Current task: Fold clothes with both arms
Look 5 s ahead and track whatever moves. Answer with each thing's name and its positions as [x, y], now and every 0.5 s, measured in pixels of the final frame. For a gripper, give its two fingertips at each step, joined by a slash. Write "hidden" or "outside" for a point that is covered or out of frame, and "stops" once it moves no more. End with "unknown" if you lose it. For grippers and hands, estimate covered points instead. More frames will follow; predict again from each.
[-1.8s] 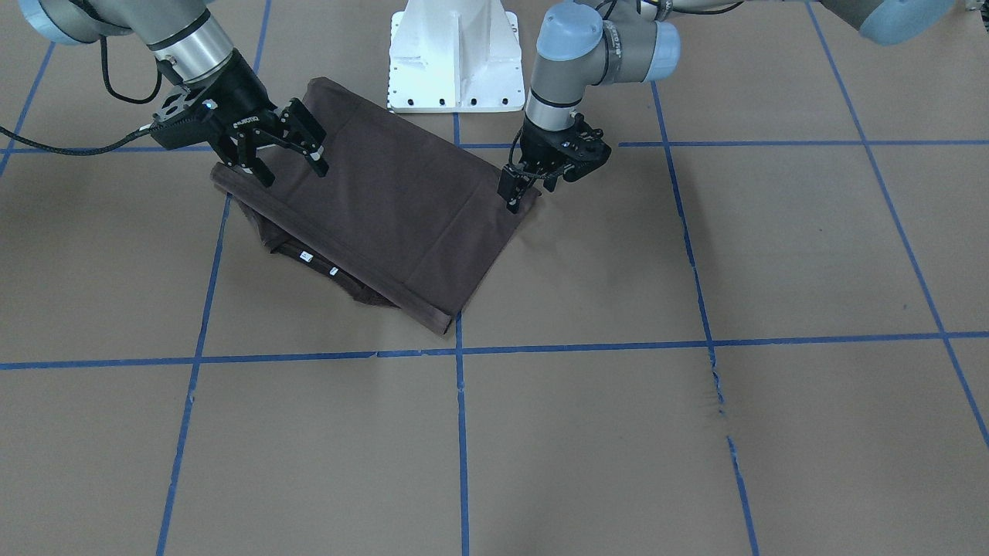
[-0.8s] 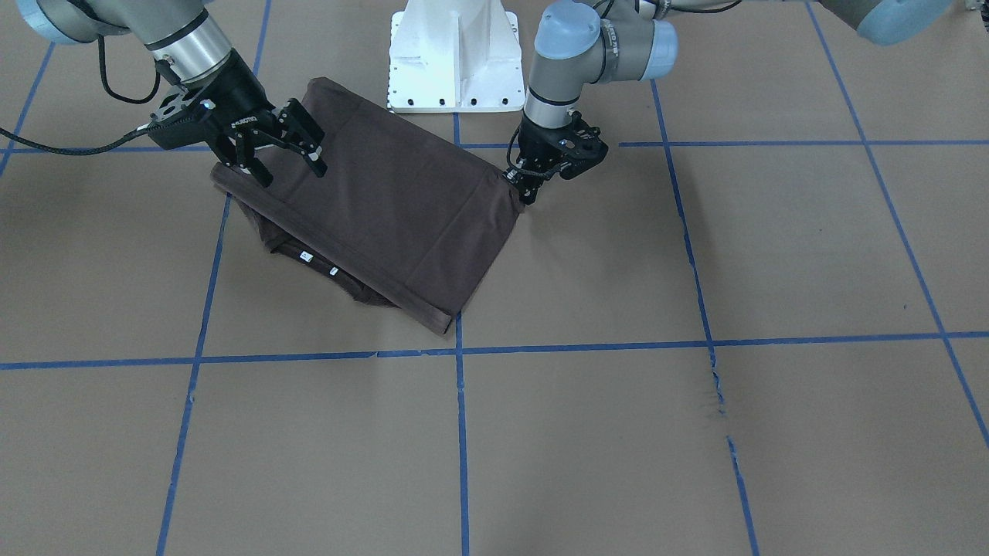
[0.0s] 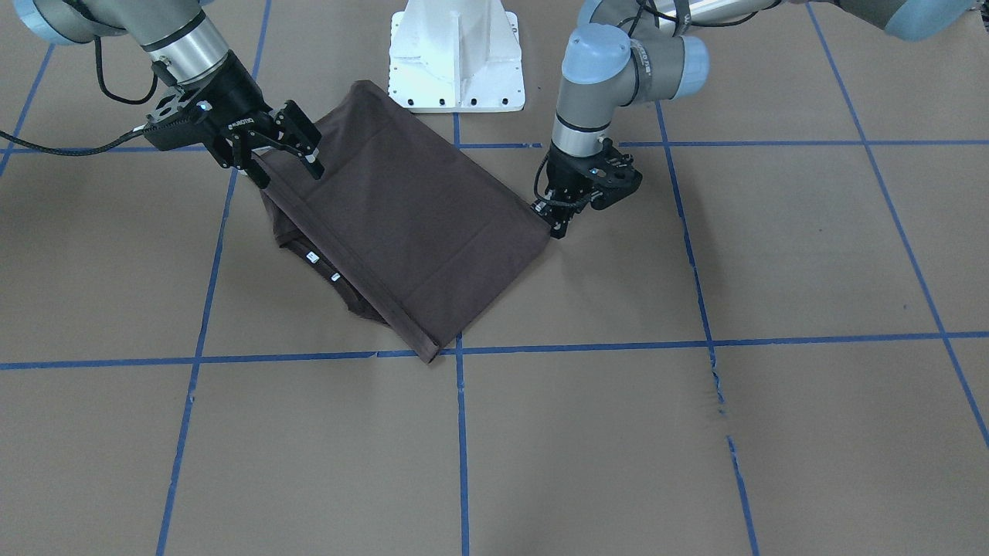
dark brown shirt: [402, 219] [424, 249] [446, 278] [459, 297] [465, 306] [471, 315] stops
robot's left gripper: [558, 238]/[558, 238] [603, 314]/[603, 315] [581, 402]/[580, 402] [569, 441]/[569, 441] [589, 450]/[583, 451] [590, 439]/[547, 445] [599, 381]/[543, 386] [614, 348]/[559, 351] [619, 347]/[564, 349] stops
robot's right gripper: [320, 178]/[270, 187] [320, 177]/[270, 187] [320, 178]/[269, 187] [320, 178]/[270, 187] [321, 179]/[271, 188] [319, 188]/[268, 195] [345, 207]/[288, 210] [399, 203]/[346, 206] [408, 183]/[358, 193] stops

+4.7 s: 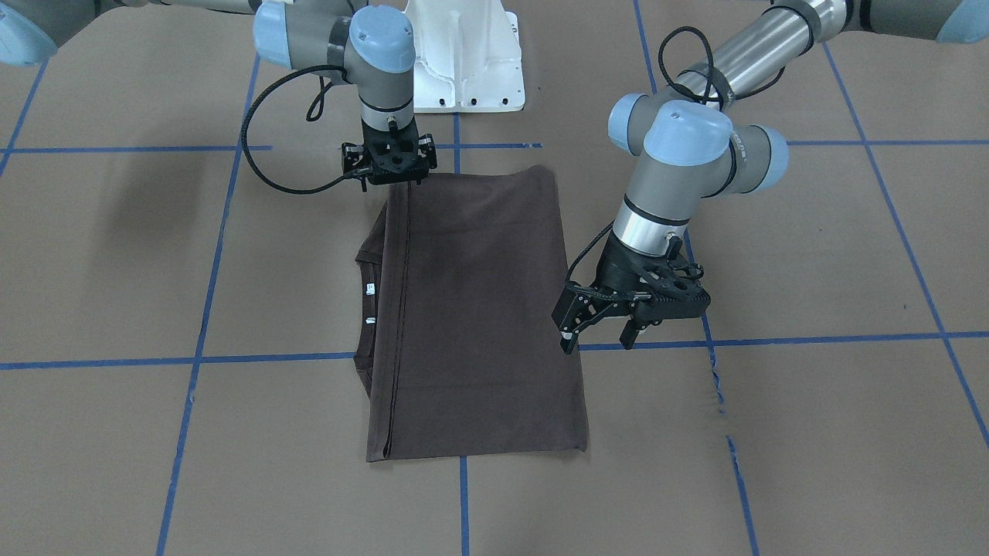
robot's left gripper: [622, 346]/[567, 350] [623, 346]/[569, 350] [622, 345]/[567, 348] [621, 345]/[567, 348] [621, 345]/[566, 348] [616, 339]/[562, 342] [603, 249]/[563, 259] [570, 188]/[537, 204] [561, 174]/[529, 190] [560, 177]/[531, 193] [554, 182]/[534, 193]
robot's right gripper: [415, 183]/[366, 190] [409, 184]/[361, 188] [401, 184]/[353, 187] [391, 189]/[342, 191] [363, 198]/[312, 197] [363, 201]/[308, 201] [389, 193]/[334, 201] [398, 182]/[344, 196] stops

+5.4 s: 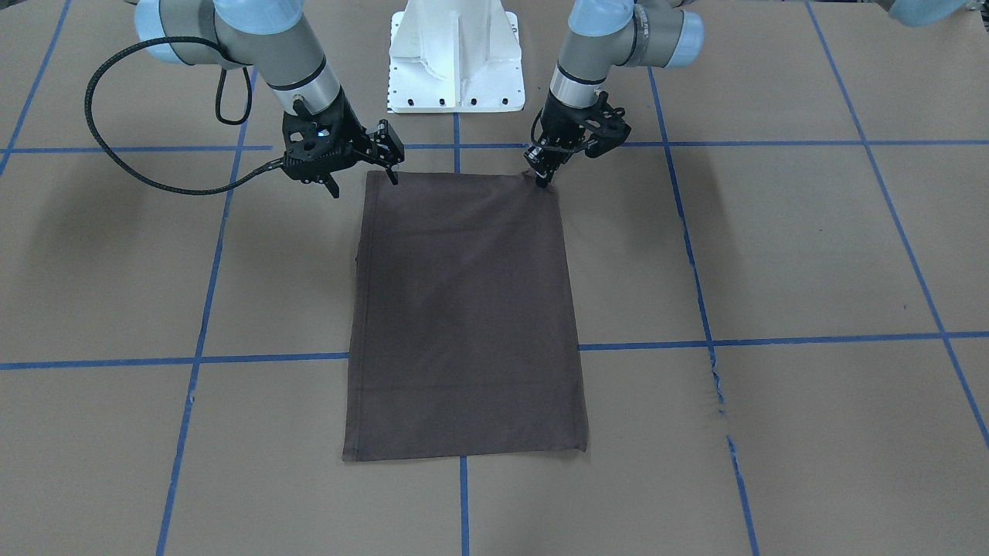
robot's left gripper: [543, 186]/[540, 188] [538, 167]/[538, 168] stops
robot's right gripper: [394, 183]/[340, 196] [396, 183]/[344, 188] [404, 185]/[359, 175] [401, 191]/[357, 176] [407, 198]/[364, 183] [398, 200]/[355, 184] [396, 197]/[357, 183] [394, 196]/[361, 184] [396, 195]/[365, 184] [394, 193]/[372, 185] [387, 187]/[386, 187]

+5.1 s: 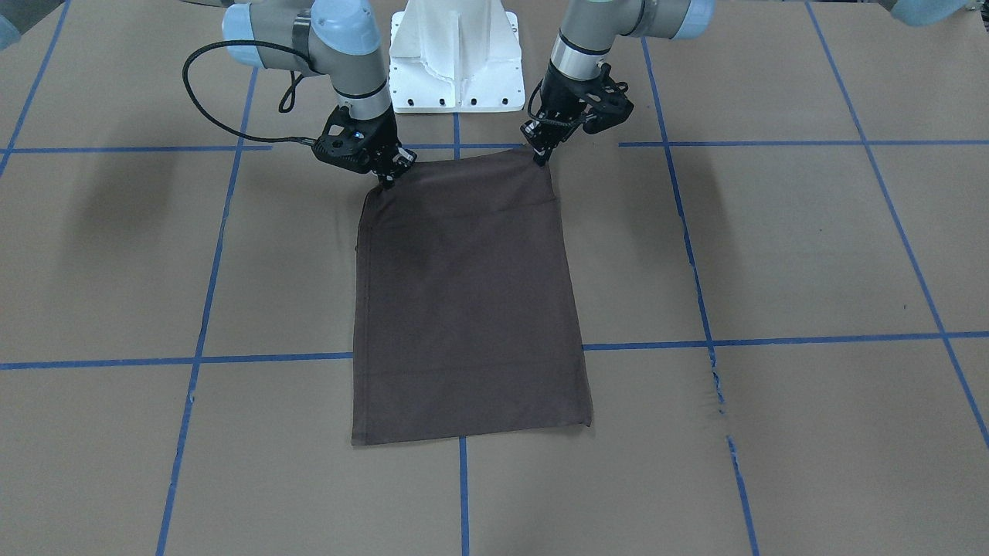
dark brown shirt: [467, 301] [467, 301] [467, 300] [466, 300] [465, 300] [465, 299] [465, 298] [465, 297] [465, 294] [466, 283] [467, 268]
robot's left gripper: [540, 165]/[539, 166] [540, 165]/[539, 165] [539, 164]/[539, 164] [540, 164]/[539, 164] [540, 164]/[539, 165] [540, 164]/[539, 165] [540, 165]/[539, 165] [540, 165]/[539, 165] [539, 163]/[539, 163] [526, 124]/[526, 124] [519, 100]/[518, 100]
robot's right gripper: [387, 187]/[386, 187] [387, 185]/[386, 185] [391, 182]/[388, 181] [406, 184]/[375, 175] [415, 190]/[372, 176] [416, 191]/[373, 178] [406, 190]/[385, 184] [400, 188]/[396, 187] [401, 185]/[399, 184] [405, 152]/[402, 151] [405, 139]/[402, 139]

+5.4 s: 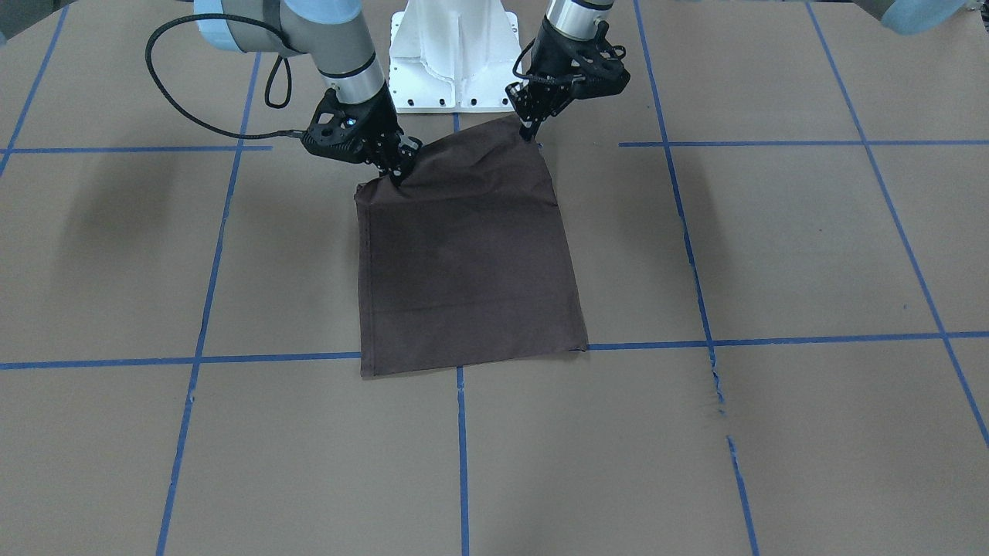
dark brown shirt: [468, 258] [467, 289] [465, 302] stops
robot's left gripper: [527, 140]/[526, 141] [550, 232]/[548, 233] [603, 349]/[577, 358] [651, 367]/[597, 382] [741, 340]/[681, 343] [982, 321]/[903, 308] outside outside outside outside outside
robot's right gripper: [397, 182]/[394, 182] [395, 260]/[392, 259] [396, 352]/[370, 342] [378, 386]/[322, 366] [249, 398]/[178, 393] outside outside outside outside outside outside

